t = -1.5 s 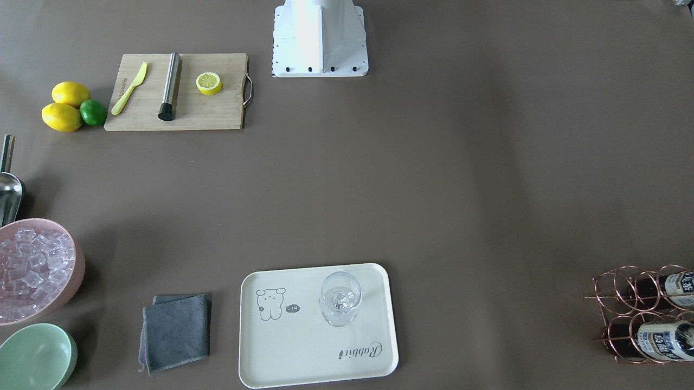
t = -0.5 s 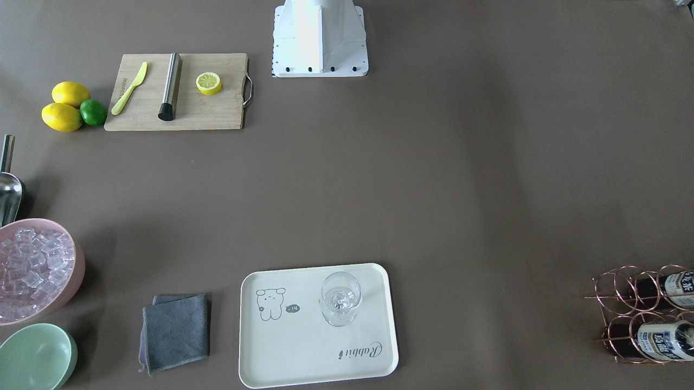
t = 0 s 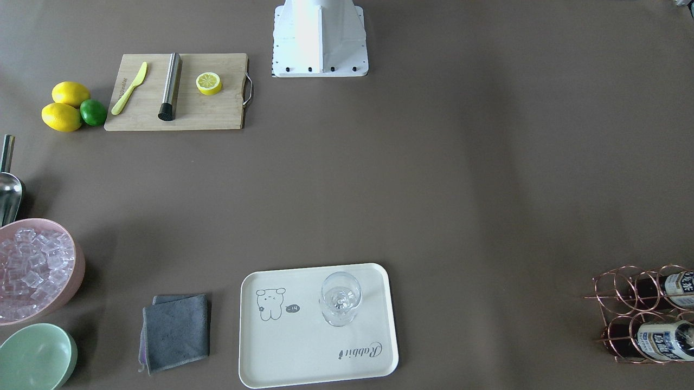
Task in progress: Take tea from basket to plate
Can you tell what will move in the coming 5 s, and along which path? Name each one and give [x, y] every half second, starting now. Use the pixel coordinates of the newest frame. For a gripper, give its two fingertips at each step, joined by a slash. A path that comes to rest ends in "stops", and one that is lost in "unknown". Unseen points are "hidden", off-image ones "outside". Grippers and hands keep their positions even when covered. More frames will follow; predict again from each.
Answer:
robot's right gripper: outside outside outside outside outside outside outside [18, 184]/outside [93, 181]/[48, 221] [153, 151]/[119, 191] [177, 126]/[151, 166]

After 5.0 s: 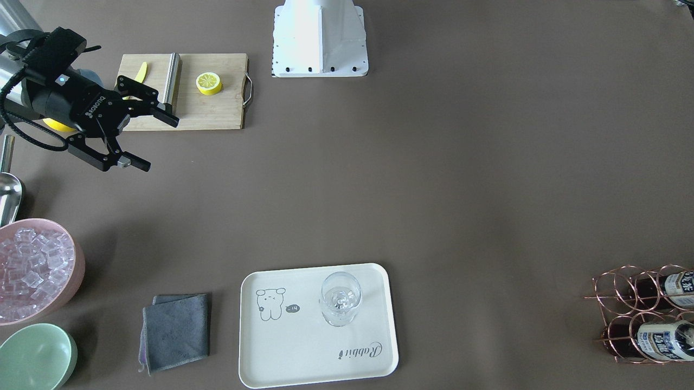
copper wire basket: [654, 314] [646, 300] [638, 286] [580, 242] [511, 193] [441, 149] [355, 147] [330, 142] [316, 142] stops
white-capped tea bottle: [654, 339] [647, 326] [640, 313] [572, 269] [493, 218] [411, 174] [319, 168] [294, 164] [279, 164] stops
white-capped tea bottle: [670, 289] [665, 274] [660, 259] [596, 216] [520, 168] [443, 126] [359, 127] [333, 122] [317, 121] stops
white-capped tea bottle: hidden hidden hidden hidden hidden [493, 159] [401, 165] [376, 158] [360, 156] stops
robot's left gripper: outside outside outside outside [596, 122]/[605, 132] [471, 97]/[476, 107] [375, 89]/[377, 99] [329, 90]/[331, 100] [320, 91]/[322, 99] [316, 90]/[318, 98] [313, 86]/[315, 95]
robot's right gripper: [177, 125]/[151, 166] [186, 111]/[162, 152] [187, 104]/[163, 147] [185, 103]/[161, 145] [181, 100]/[157, 143] [179, 100]/[155, 142] [169, 96]/[144, 138] [163, 95]/[138, 136] [163, 95]/[138, 136] [163, 97]/[138, 137] [178, 91]/[156, 134]

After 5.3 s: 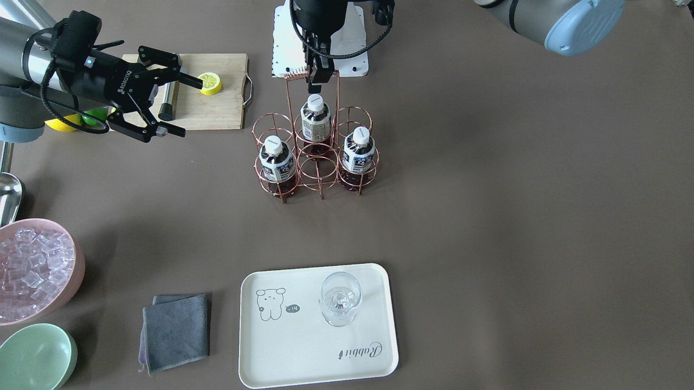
copper wire basket: [316, 146] [316, 146] [316, 146] [316, 146] [316, 145] [318, 143] [319, 141] [319, 140] [320, 140] [319, 140] [334, 147]
white-capped tea bottle: [278, 166] [278, 166] [278, 166] [278, 166] [277, 166] [276, 165] [276, 162] [277, 152] [279, 143] [263, 139] [247, 158]
white-capped tea bottle: [316, 122] [316, 122] [316, 122] [316, 122] [316, 122] [316, 120] [317, 119] [318, 119] [319, 119] [318, 120] [334, 127]
white-capped tea bottle: [358, 157] [358, 157] [358, 157] [358, 157] [359, 156] [361, 153] [362, 151] [363, 152] [363, 153] [363, 154] [378, 164]
robot's left gripper: [313, 85]/[315, 94] [314, 85]/[316, 94] [313, 84]/[315, 93] [312, 83]/[314, 92] [312, 82]/[314, 91] [313, 80]/[315, 89] [320, 82]/[322, 90] [324, 83]/[327, 91] [325, 83]/[327, 92] [325, 83]/[328, 91] [344, 83]/[347, 91]
robot's right gripper: [204, 88]/[187, 132] [247, 102]/[233, 145] [271, 114]/[258, 154] [275, 124]/[261, 163] [280, 128]/[267, 164] [279, 142]/[273, 157] [276, 142]/[271, 156] [281, 131]/[276, 146] [283, 119]/[278, 135] [264, 100]/[256, 119] [241, 123]/[229, 142]

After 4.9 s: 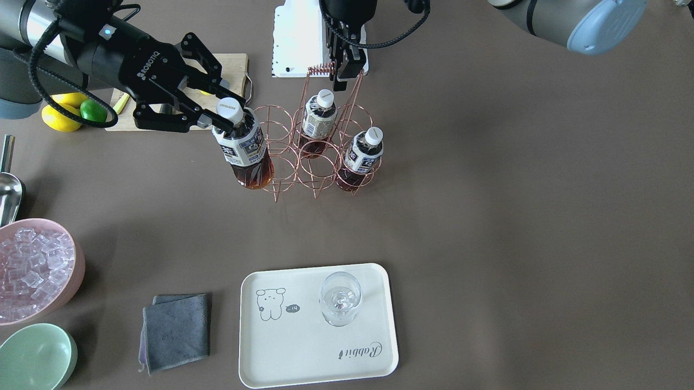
copper wire basket: [318, 142] [381, 161] [445, 180] [509, 201] [586, 266] [621, 291] [638, 300] stops
white-capped tea bottle: [244, 146] [254, 193] [264, 240] [274, 286] [273, 287] stops
white-capped tea bottle: [317, 122] [384, 140] [451, 158] [518, 177] [593, 240] [636, 265] [655, 276] [658, 273] [658, 275] stops
white-capped tea bottle: [361, 158] [428, 179] [494, 200] [562, 223] [644, 290] [673, 318] [684, 328] stops
robot's left gripper: [335, 84]/[338, 92] [387, 88]/[391, 97] [508, 118]/[514, 128] [583, 162]/[589, 173] [663, 220]/[670, 233] outside outside outside outside outside outside
robot's right gripper: [243, 106]/[233, 126] [255, 191]/[242, 209] [280, 249]/[267, 266] [277, 264]/[265, 279] [278, 263]/[265, 279] [283, 245]/[256, 281] [285, 219]/[254, 266] [270, 165]/[240, 215] [219, 143]/[187, 190] [120, 152]/[89, 191] [46, 129]/[15, 160]

